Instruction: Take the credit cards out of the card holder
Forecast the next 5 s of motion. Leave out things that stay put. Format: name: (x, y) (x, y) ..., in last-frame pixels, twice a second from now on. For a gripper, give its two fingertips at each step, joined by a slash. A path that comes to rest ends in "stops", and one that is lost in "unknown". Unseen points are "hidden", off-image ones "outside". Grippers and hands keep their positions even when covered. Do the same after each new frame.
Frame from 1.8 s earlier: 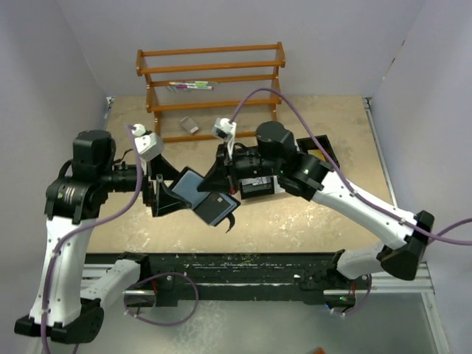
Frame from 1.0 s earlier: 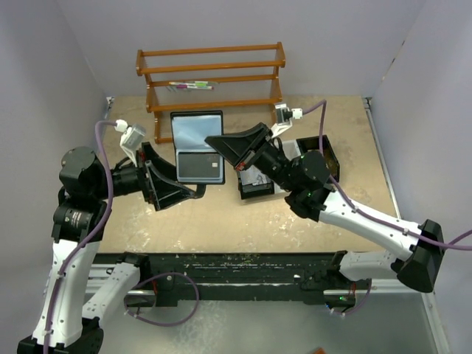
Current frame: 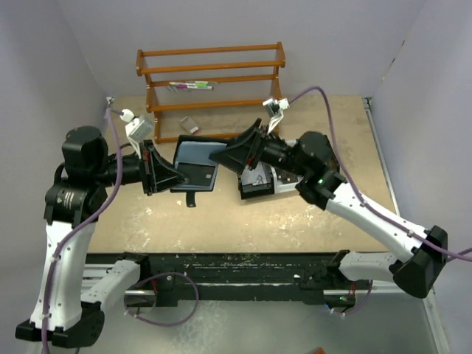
black card holder with blue sleeves: (198, 164) (195, 175) (191, 180) (187, 180) (186, 181) (191, 179) (192, 182) (192, 182) (191, 173) (195, 168) (201, 169)
black credit card: (195, 175) (189, 187) (184, 191) hidden (182, 192) (188, 188) (190, 187) (191, 186) (187, 179) (187, 174) (192, 174)
robot's left gripper: (190, 175)/(190, 176) (188, 188)/(189, 189) (183, 180)/(184, 181) (182, 181)/(183, 181) (184, 181)/(185, 182) (187, 184)/(187, 185) (188, 186)/(188, 187) (189, 186)/(189, 187) (183, 175)/(190, 194) (190, 172)/(193, 185) (190, 177)/(191, 186)
robot's right gripper: (209, 156)/(215, 146) (214, 174)/(223, 153) (194, 195)/(205, 167) (181, 199)/(197, 169) (194, 175)/(208, 157) (200, 175)/(214, 154) (201, 174)/(214, 153) (202, 171)/(203, 169) (204, 163)/(205, 162) (200, 166)/(201, 166) (210, 168)/(211, 167)

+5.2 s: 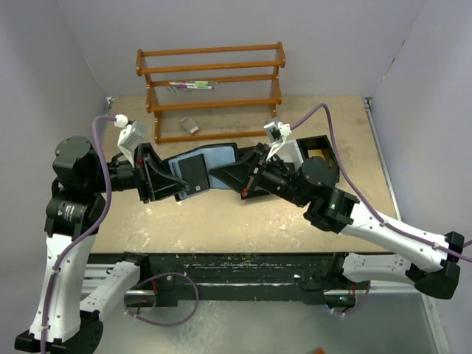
black card holder with blue sleeves: (203, 170) (208, 172) (210, 170) (207, 166) (208, 170) (209, 175) (209, 176) (209, 176) (208, 177) (208, 180) (206, 167)
black credit card: (194, 174) (199, 176) (200, 173) (198, 168) (198, 171) (200, 179) (199, 181) (198, 179) (198, 181) (204, 182) (224, 169)
robot's left gripper: (191, 179)/(192, 183) (195, 183)/(195, 184) (197, 184)/(196, 185) (191, 172)/(192, 173) (192, 176)/(193, 177) (195, 186)/(195, 187) (194, 188)/(194, 189) (194, 187)/(194, 188) (194, 189)/(193, 190) (193, 190)/(192, 192) (195, 179)/(195, 181)
robot's right gripper: (210, 169)/(210, 169) (212, 175)/(218, 168) (226, 164)/(235, 158) (241, 155)/(247, 142) (205, 183)/(211, 175) (210, 192)/(211, 184) (210, 191)/(209, 186) (212, 180)/(212, 173) (209, 174)/(209, 174) (215, 174)/(215, 174) (235, 164)/(235, 164)

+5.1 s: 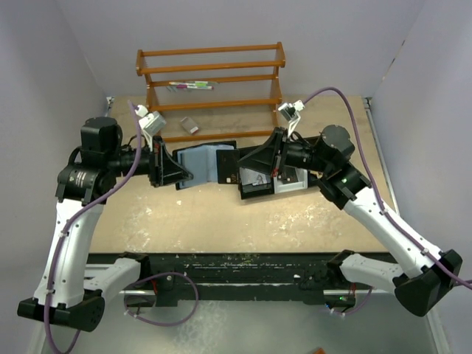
black card holder with blue sleeves: (206, 164) (190, 158) (191, 162) (195, 166) (198, 168) (200, 171) (203, 175) (196, 178) (200, 177) (204, 176) (207, 179)
black credit card: (228, 167) (261, 153) (285, 154) (290, 160) (287, 166) (286, 170) (286, 172) hidden hidden hidden hidden
robot's left gripper: (192, 172)/(193, 174) (175, 165)/(177, 167) (179, 169)/(180, 171) (184, 176)/(186, 178) (185, 177)/(186, 179) (186, 178)/(187, 179) (189, 182)/(190, 184) (190, 183)/(191, 184) (189, 180)/(190, 181) (191, 183)/(191, 185) (192, 187)/(191, 195)
robot's right gripper: (238, 162)/(238, 162) (267, 149)/(267, 149) (292, 152)/(292, 152) (292, 158)/(293, 158) (286, 158)/(286, 158) (281, 156)/(294, 155) (249, 142)/(268, 133) (217, 180)/(228, 164) (227, 178)/(237, 161) (205, 185)/(211, 178) (209, 186)/(209, 185)

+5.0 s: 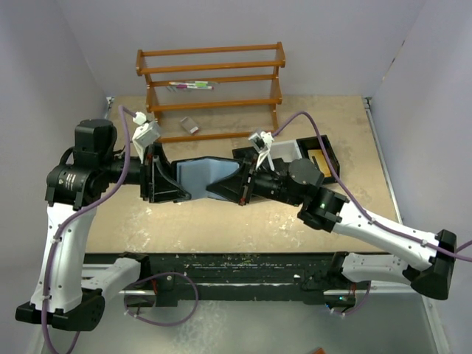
black card holder with blue sleeves: (206, 178) (212, 189) (212, 191) (211, 192) (206, 174) (204, 174) (205, 179) (208, 184) (212, 188) (214, 193) (216, 197)
robot's left gripper: (192, 186)/(192, 194) (191, 194)/(190, 199) (189, 199)/(188, 202) (190, 195)/(190, 195) (187, 178)/(187, 178) (186, 176)/(186, 176) (189, 184)/(189, 184) (190, 187)/(190, 187) (191, 189)/(190, 192) (190, 195)/(189, 199) (189, 198)/(188, 200)
robot's right gripper: (208, 185)/(208, 185) (212, 196)/(212, 195) (212, 202)/(212, 202) (214, 213)/(212, 196) (205, 188)/(219, 173) (190, 186)/(210, 172) (217, 182)/(217, 181) (200, 192)/(211, 183) (209, 197)/(209, 196) (210, 202)/(210, 201) (213, 207)/(213, 206)

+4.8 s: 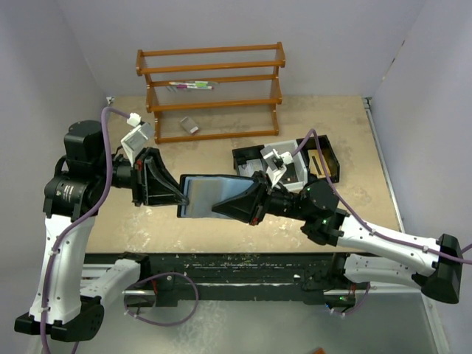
black card holder with blue sleeves: (216, 196) (217, 198) (216, 198) (215, 191) (211, 179) (209, 175) (213, 184) (210, 188) stops
gold credit card: hidden hidden hidden hidden (195, 178) (196, 177) (200, 185) (197, 189) stops
robot's left gripper: (190, 197)/(189, 199) (189, 199)/(188, 202) (189, 200)/(188, 201) (189, 189)/(189, 189) (185, 178)/(185, 178) (184, 177)/(184, 177) (187, 184)/(187, 184) (190, 182)/(189, 203) (194, 187)/(193, 197) (194, 194)/(193, 195) (194, 196)/(194, 197)
robot's right gripper: (213, 206)/(213, 205) (213, 207)/(213, 207) (212, 208)/(212, 208) (215, 217)/(211, 201) (213, 198)/(221, 182) (206, 195)/(218, 178) (226, 187)/(227, 185) (224, 194)/(224, 193) (221, 192)/(222, 190) (222, 193)/(223, 192) (223, 192)/(229, 182)

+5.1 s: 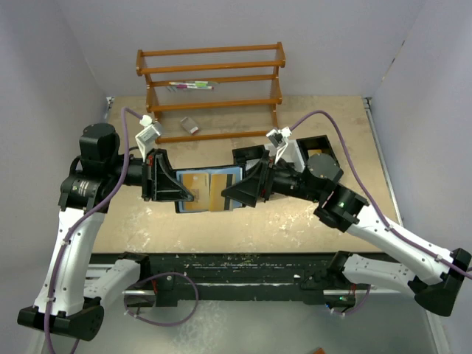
black card holder with blue sleeves: (209, 190) (204, 176) (206, 180) (206, 181) (206, 179) (203, 178) (204, 185) stops
gold credit card: (195, 192) (192, 179) (194, 183) (193, 185) (193, 184) (190, 183) (194, 188) stops
robot's left gripper: (195, 194)/(194, 195) (191, 182)/(192, 183) (193, 186)/(193, 186) (194, 188)/(194, 189) (193, 190)/(193, 190) (193, 187)/(193, 189) (194, 191)/(193, 193) stops
robot's right gripper: (223, 190)/(230, 180) (233, 172)/(238, 161) (214, 184)/(215, 178) (206, 187)/(206, 182) (205, 187)/(205, 181) (197, 179)/(198, 178) (205, 185)/(205, 185) (210, 187)/(210, 187) (214, 189)/(214, 188) (210, 190)/(208, 186) (207, 188)/(207, 187)

